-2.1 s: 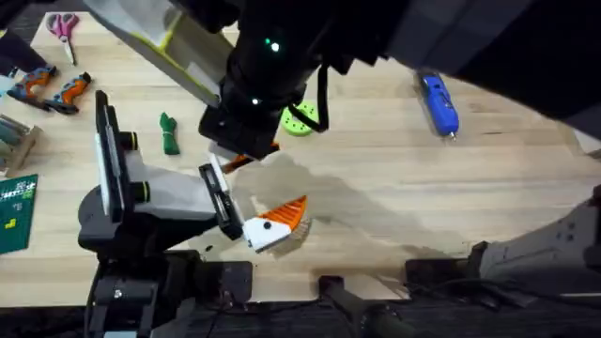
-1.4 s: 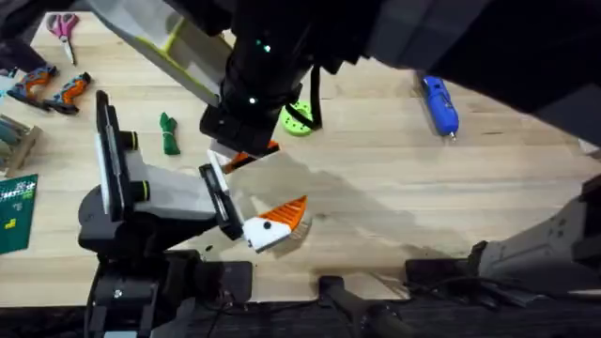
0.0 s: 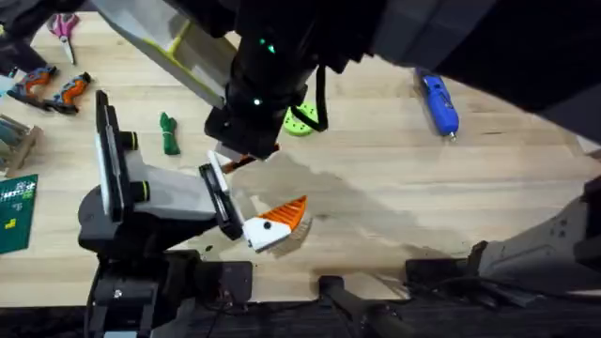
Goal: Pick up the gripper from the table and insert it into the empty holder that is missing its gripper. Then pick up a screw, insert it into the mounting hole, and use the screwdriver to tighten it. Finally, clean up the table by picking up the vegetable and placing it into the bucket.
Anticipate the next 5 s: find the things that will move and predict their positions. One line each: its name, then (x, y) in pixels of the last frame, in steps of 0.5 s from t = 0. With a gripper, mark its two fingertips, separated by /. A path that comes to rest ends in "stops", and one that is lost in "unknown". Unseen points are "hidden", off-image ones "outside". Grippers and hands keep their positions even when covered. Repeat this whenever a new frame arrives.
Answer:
right gripper: (232, 149)/(236, 146) (232, 151)/(236, 147) (232, 151)/(235, 147) (231, 151)/(235, 147) (231, 151)/(235, 147) (231, 151)/(235, 147) (232, 151)/(235, 147) (231, 151)/(235, 147) (231, 152)/(235, 148) (230, 156)/(237, 145) (227, 167)/(242, 137)

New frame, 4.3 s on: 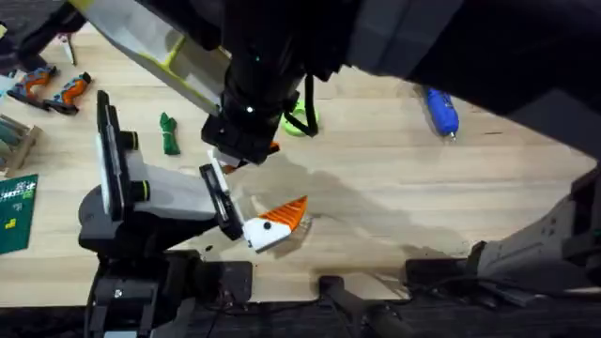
small black screw: hidden hidden hidden hidden (233, 149) (237, 158) (241, 167) (244, 174) stops
left gripper: (279, 146)/(307, 195) (279, 146)/(307, 196) (279, 146)/(306, 196) (279, 146)/(306, 196) (279, 146)/(307, 196) (283, 154)/(302, 187) (288, 162)/(297, 178) (291, 168)/(293, 171) stops
right gripper: (231, 152)/(235, 148) (228, 163)/(240, 141) (225, 174)/(246, 133) (223, 161)/(253, 115) (222, 133)/(261, 90) (262, 126)/(304, 85) (303, 118)/(346, 79) (348, 108)/(392, 73) (412, 87)/(448, 64) (418, 88)/(455, 70) (409, 94)/(451, 80)

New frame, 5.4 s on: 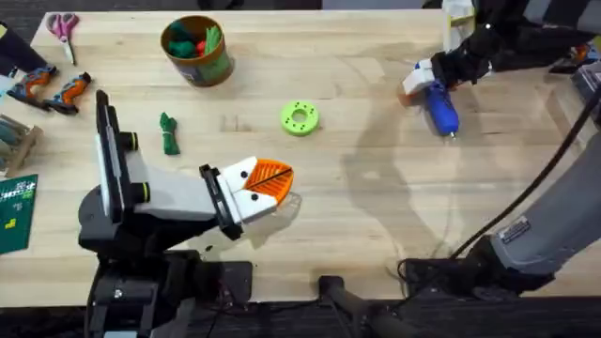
blue electric screwdriver: (438, 100) (442, 98) (447, 96) (439, 91) (413, 81) (377, 73) (300, 74) (222, 75) (184, 79) (185, 89) (187, 94)
right gripper: (402, 99)/(447, 88) (414, 92)/(453, 85) (426, 85)/(459, 81) (423, 77)/(449, 75) (398, 66)/(416, 66) (360, 59)/(372, 58) (275, 62)/(291, 53) (190, 65)/(209, 47) (152, 85)/(174, 57) (162, 104)/(180, 72) (168, 110)/(184, 78)

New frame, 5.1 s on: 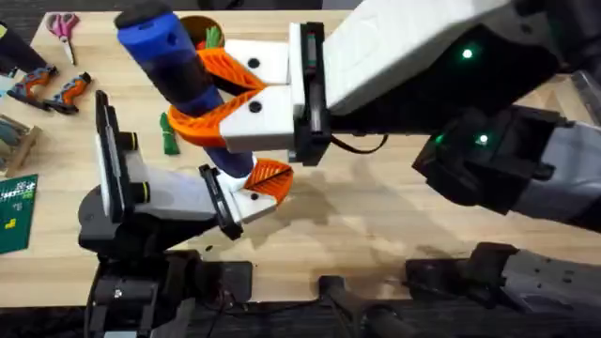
blue electric screwdriver: (188, 95) (185, 91) (183, 89) (184, 89) (185, 90) (183, 58) (303, 36) (390, 49) (402, 71) (394, 73) (386, 74)
right gripper: (169, 111)/(185, 79) (166, 108)/(182, 75) (164, 107)/(181, 73) (164, 107)/(181, 74) (165, 107)/(182, 74) (141, 45)/(163, 24) (268, 8)/(283, 3) (368, 29)/(381, 27) (383, 66)/(399, 59) (379, 78)/(389, 64) (372, 88)/(382, 60)

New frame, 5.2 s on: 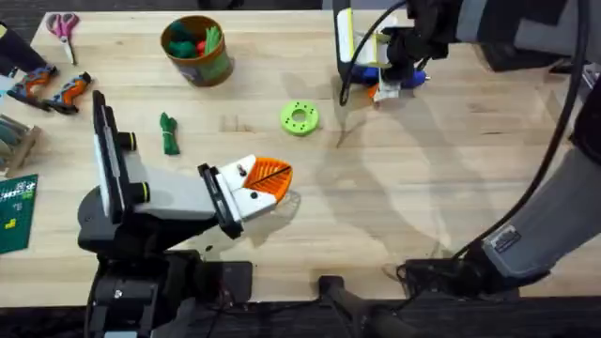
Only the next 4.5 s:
small black screw: (241, 170) (235, 155) (209, 149) hidden hidden hidden hidden hidden hidden hidden
green toy vegetable bundle: (169, 134) (169, 134) (169, 134) (169, 134) (169, 134) (169, 134) (170, 134) (170, 115) (161, 15) (191, 36)
left gripper: (290, 165)/(292, 168) (282, 152)/(300, 183) (254, 143)/(287, 166) (208, 128)/(254, 133) (158, 106)/(220, 108) (149, 131)/(200, 123) (151, 136)/(189, 129) (166, 113)/(174, 113) (158, 12)/(167, 12) (186, 34)/(195, 33)
right gripper: (369, 94)/(380, 58) (364, 99)/(393, 62) (364, 104)/(409, 87) (368, 102)/(416, 100) (372, 93)/(422, 100) stops

